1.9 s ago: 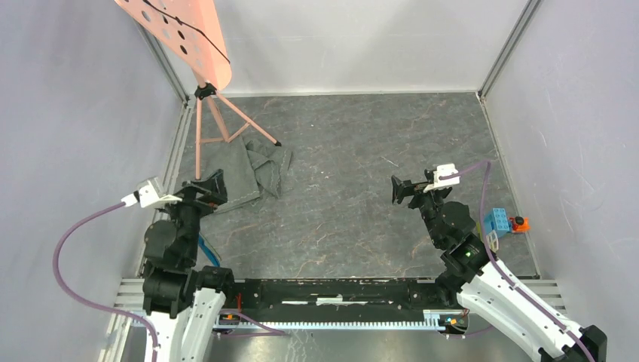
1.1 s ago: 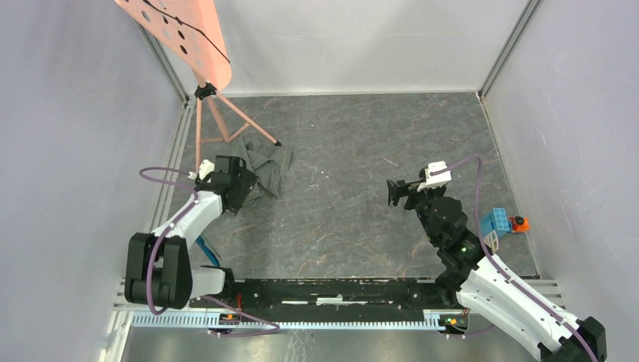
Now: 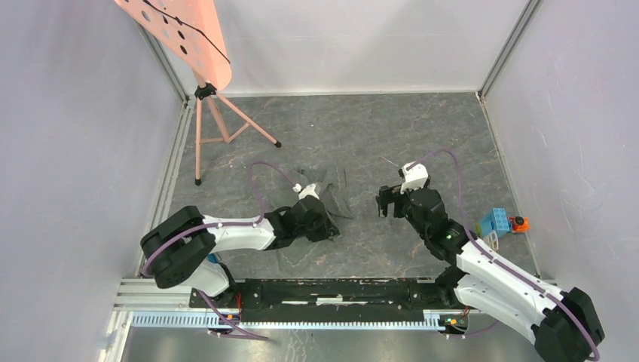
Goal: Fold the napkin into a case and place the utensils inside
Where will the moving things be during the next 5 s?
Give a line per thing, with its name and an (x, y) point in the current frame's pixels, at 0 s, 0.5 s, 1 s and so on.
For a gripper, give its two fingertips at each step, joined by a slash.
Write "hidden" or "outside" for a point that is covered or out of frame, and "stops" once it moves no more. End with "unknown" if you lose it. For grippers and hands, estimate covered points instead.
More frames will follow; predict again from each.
grey cloth napkin: (315, 208) (315, 206) (315, 209) (315, 213) (322, 209) (318, 206) (316, 206) (316, 206) (327, 201) (334, 206) (343, 211)
robot's left gripper: (337, 231)/(337, 231) (323, 234)/(323, 234) (299, 220)/(299, 220) (261, 201)/(261, 201) (240, 195)/(254, 190) (278, 237)/(295, 234) (284, 243)/(299, 240) (293, 238)/(294, 237) (284, 172)/(284, 172) (246, 134)/(246, 134) (311, 116)/(320, 117)
robot's right gripper: (377, 197)/(403, 189) (347, 224)/(365, 210) (359, 203)/(359, 203) (397, 181)/(397, 181) (415, 174)/(415, 174) (401, 177)/(401, 177) (395, 176)/(395, 176) (394, 176)/(394, 176) (402, 163)/(402, 163) (442, 148)/(442, 148) (441, 139)/(459, 137)

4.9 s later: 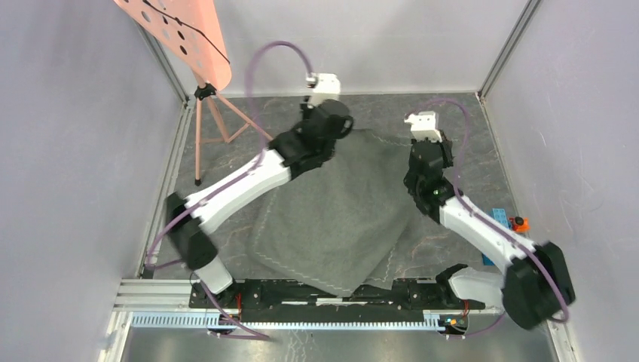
grey cloth napkin: (339, 212) (367, 208) (367, 208) (367, 208) (363, 198) (361, 196) (360, 196) (354, 198) (353, 198) (353, 198) (359, 194)
robot's left gripper: (310, 112)/(316, 113) (300, 118)/(327, 123) (331, 190)/(354, 196) (315, 191)/(337, 191) (284, 174)/(306, 171) (312, 179)/(335, 178) (311, 190)/(333, 186) (284, 188)/(308, 187) (305, 201)/(329, 204) (310, 210)/(334, 215) (310, 208)/(333, 214)
robot's right gripper: (446, 140)/(452, 140) (414, 142)/(444, 136) (402, 161)/(428, 160) (392, 175)/(410, 175) (354, 149)/(368, 147) (397, 163)/(419, 165) (417, 215)/(420, 216) (428, 229)/(434, 231) (405, 153)/(422, 154) (395, 146)/(404, 147) (405, 141)/(413, 143)

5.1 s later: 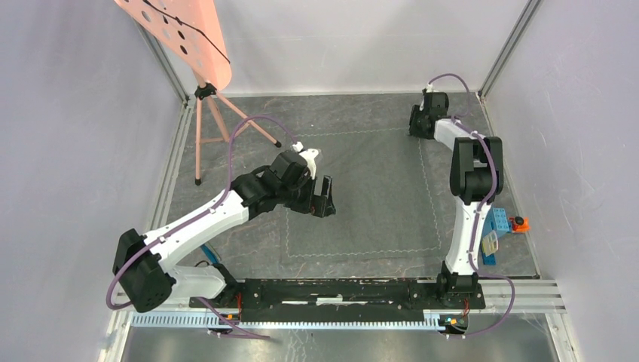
grey cloth napkin: (360, 193) (371, 184) stops
robot's left gripper: (310, 205)/(334, 211) (318, 190)/(343, 193) (329, 158)/(353, 159) (314, 151)/(336, 149) (310, 144)/(333, 143) (344, 189)/(369, 194) (325, 205)/(347, 213) (325, 209)/(346, 217) (325, 211)/(346, 219) (324, 210)/(345, 218) (313, 213)/(338, 218)
robot's right gripper: (409, 133)/(418, 134) (411, 129)/(427, 130) (403, 177)/(416, 178) (405, 196)/(417, 197) (415, 191)/(432, 192) (439, 213)/(455, 218) (437, 230)/(453, 236) (441, 234)/(456, 240) (442, 232)/(457, 238) (441, 232)/(454, 239) (446, 231)/(446, 231)

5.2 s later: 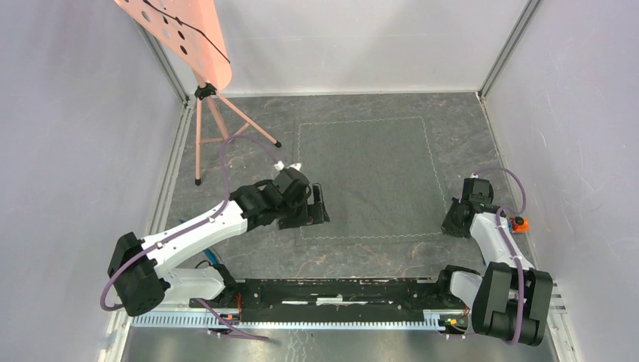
grey cloth napkin: (369, 180) (369, 180) (369, 180) (369, 180) (367, 180) (359, 187) (347, 206) (352, 223) (349, 212) (354, 201) (363, 183)
robot's left gripper: (301, 224)/(327, 219) (289, 247)/(304, 234) (295, 245)/(305, 235) (295, 244)/(305, 233) (298, 241)/(301, 238) (293, 211)/(293, 211) (220, 185)/(220, 185) (274, 134)/(274, 134) (287, 139)/(287, 139) (296, 126)/(296, 126) (297, 125)/(297, 125)
robot's right gripper: (446, 231)/(446, 231) (447, 226)/(447, 226) (440, 225)/(440, 225) (441, 225)/(441, 225) (440, 224)/(440, 224) (431, 201)/(431, 201) (483, 205)/(483, 205) (449, 144)/(449, 144) (420, 147)/(420, 147) (424, 127)/(424, 127) (425, 120)/(425, 120)

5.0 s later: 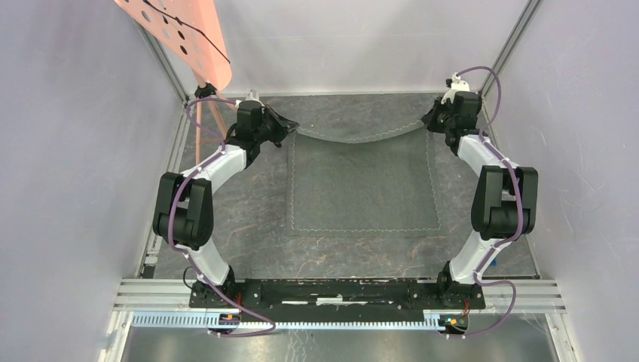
grey cloth napkin: (363, 183) (363, 192) (363, 199) (362, 202) (362, 194) (362, 185) (363, 190) (363, 195) (362, 197) stops
robot's left gripper: (297, 124)/(297, 124) (293, 176)/(293, 176) (292, 228)/(292, 228) (294, 230)/(294, 230) (295, 212)/(295, 212) (286, 132)/(286, 132) (290, 169)/(290, 169) (297, 220)/(297, 220) (294, 224)/(294, 224) (293, 226)/(293, 226) (292, 229)/(292, 229)
robot's right gripper: (425, 119)/(425, 119) (428, 178)/(428, 178) (435, 215)/(435, 215) (436, 224)/(436, 224) (436, 220)/(436, 220) (435, 135)/(435, 135) (430, 169)/(430, 169) (435, 210)/(435, 210) (436, 219)/(436, 219) (434, 221)/(434, 221) (434, 224)/(434, 224)

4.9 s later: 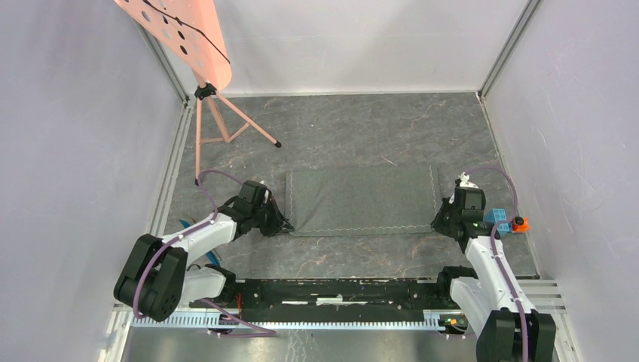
grey cloth napkin: (362, 201) (362, 201) (362, 201) (362, 200) (363, 184) (362, 190) (361, 197) (361, 200) stops
robot's left gripper: (292, 229)/(292, 229) (293, 231)/(293, 231) (292, 227)/(292, 227) (292, 222)/(292, 222) (289, 141)/(289, 141) (291, 219)/(291, 219) (294, 222)/(294, 222) (293, 229)/(293, 229) (294, 231)/(294, 231) (294, 232)/(294, 232) (294, 224)/(294, 224)
robot's right gripper: (434, 224)/(434, 224) (434, 228)/(434, 228) (434, 228)/(434, 228) (433, 224)/(433, 224) (436, 143)/(436, 143) (427, 209)/(427, 209) (432, 214)/(432, 214) (435, 223)/(435, 223) stops

